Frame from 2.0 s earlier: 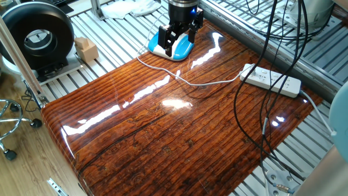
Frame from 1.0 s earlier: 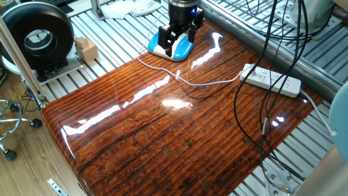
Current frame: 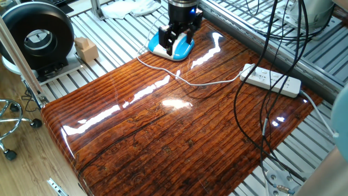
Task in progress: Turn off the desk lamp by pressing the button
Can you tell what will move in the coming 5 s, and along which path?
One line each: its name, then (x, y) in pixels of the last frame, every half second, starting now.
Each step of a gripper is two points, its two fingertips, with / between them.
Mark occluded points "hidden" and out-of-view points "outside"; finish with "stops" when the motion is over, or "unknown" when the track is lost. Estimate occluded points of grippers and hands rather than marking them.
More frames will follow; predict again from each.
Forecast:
gripper: (177, 50)/(178, 50) (169, 44)/(169, 44) (169, 41)/(170, 41) (168, 42)/(169, 42) (168, 44)/(168, 44) (169, 44)/(170, 44) (170, 45)/(170, 45) (170, 43)/(170, 43) (176, 51)/(176, 51) (180, 60)/(180, 59) (182, 58)/(183, 58)

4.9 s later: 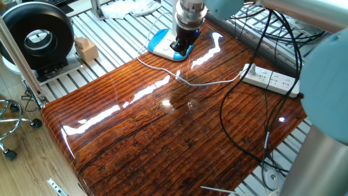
gripper: (182, 55)/(182, 55) (179, 52)/(179, 52) (175, 51)/(175, 51) (171, 50)/(171, 50) (170, 51)/(170, 51) (166, 52)/(166, 52) (163, 51)/(164, 51) (167, 50)/(167, 50) (167, 47)/(167, 47) (166, 45)/(167, 44) (165, 44)/(165, 44)

